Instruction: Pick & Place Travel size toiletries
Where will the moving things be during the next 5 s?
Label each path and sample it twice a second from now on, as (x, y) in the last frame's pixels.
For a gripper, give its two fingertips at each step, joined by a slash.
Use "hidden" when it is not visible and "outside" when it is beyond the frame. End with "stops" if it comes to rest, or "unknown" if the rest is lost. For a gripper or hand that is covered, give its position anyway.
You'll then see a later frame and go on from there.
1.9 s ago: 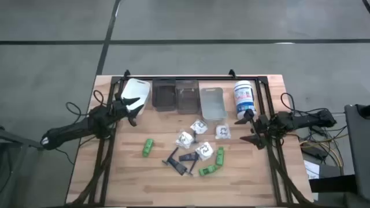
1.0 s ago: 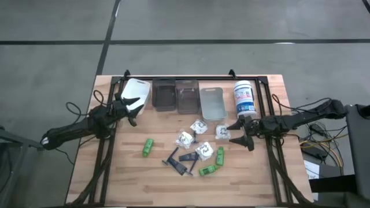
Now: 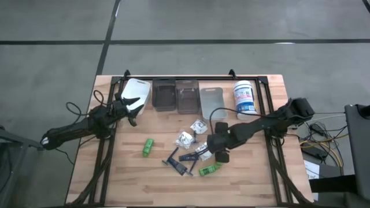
white wrapped soap packet: hidden (223, 132) (223, 132) (223, 132) (223, 131) (223, 129) (222, 122) (219, 112) (220, 94) (219, 86) (215, 92)
robot's right gripper: (215, 151)/(215, 137) (219, 145)/(220, 131) (219, 142)/(220, 130) (220, 138)/(221, 133) (221, 138)/(221, 137) (223, 138)/(223, 138) (220, 126)/(220, 126) (217, 119)/(217, 119) (217, 101)/(217, 101) (216, 91)/(216, 91) (209, 96)/(209, 96)

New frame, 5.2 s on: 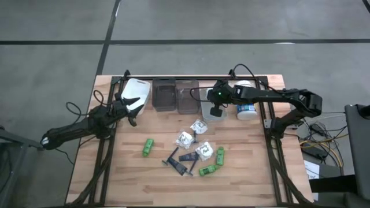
robot's right gripper: (209, 98)/(209, 98) (210, 103)/(210, 103) (211, 101)/(211, 100) (211, 103)/(213, 97) (213, 103)/(214, 95) (212, 105)/(214, 97) (212, 132)/(208, 125) (213, 139)/(209, 134) (203, 138)/(201, 134) (200, 134)/(198, 129) (201, 134)/(197, 128)

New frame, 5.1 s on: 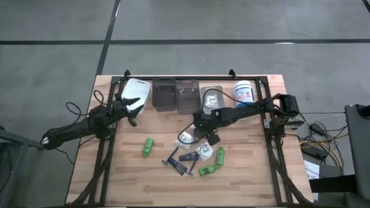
white wrapped soap packet: (199, 126) (199, 126) (199, 126) (200, 124) (202, 118) (205, 110) (208, 101) (210, 96) stops
robot's right gripper: (200, 134)/(197, 128) (200, 130)/(198, 127) (200, 132)/(200, 132) (200, 128)/(200, 128) (203, 120)/(203, 120) (206, 109)/(206, 109) (209, 97)/(209, 97) (208, 100)/(208, 100) (208, 99)/(208, 98) (210, 101)/(210, 96) (214, 103)/(215, 97)

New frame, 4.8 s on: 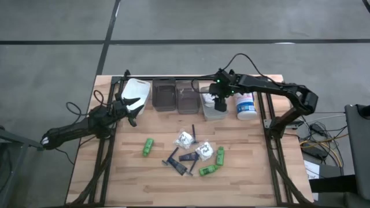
white wrapped soap packet: (204, 151) (204, 151) (204, 151) (204, 151) (204, 151) (204, 151) (205, 151) (206, 148) (208, 144) (208, 141) (208, 134)
robot's right gripper: (213, 101)/(213, 94) (214, 114)/(214, 109) (209, 135)/(209, 130) (207, 141)/(207, 139) (206, 150)/(205, 146) (207, 153)/(205, 145) (206, 150)/(206, 148) (208, 147)/(208, 147) (209, 140)/(209, 140) (210, 139)/(210, 139) (209, 134)/(209, 133)

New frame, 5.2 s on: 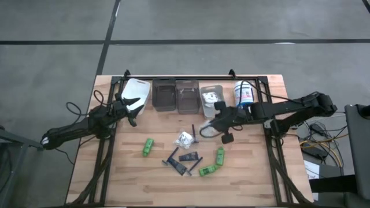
white wrapped soap packet: (209, 129) (210, 131) (210, 131) (210, 131) (210, 131) (210, 131) (210, 130) (211, 129) (213, 126) (213, 123) (213, 112)
robot's right gripper: (210, 125)/(209, 123) (211, 115)/(211, 113) (214, 123)/(214, 120) (216, 133)/(215, 127) (215, 132)/(214, 128) (211, 134)/(210, 131) (212, 133)/(212, 133) (214, 131)/(214, 131) (216, 127)/(216, 127) (216, 126)/(216, 126) (216, 115)/(216, 115)

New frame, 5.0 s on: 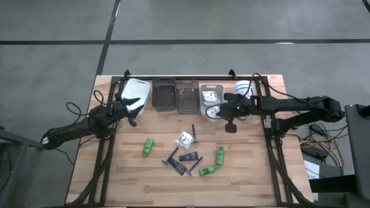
white wrapped soap packet: (213, 112) (214, 99) (213, 98) (212, 102) (212, 104) stops
robot's right gripper: (216, 115)/(216, 115) (218, 105)/(218, 105) (217, 105)/(217, 105) (214, 107)/(214, 107) (214, 108)/(214, 108) (214, 108)/(214, 108) (215, 110)/(215, 106) (217, 107)/(218, 101) (220, 106)/(221, 102) (219, 111)/(219, 108) (217, 121)/(217, 119)

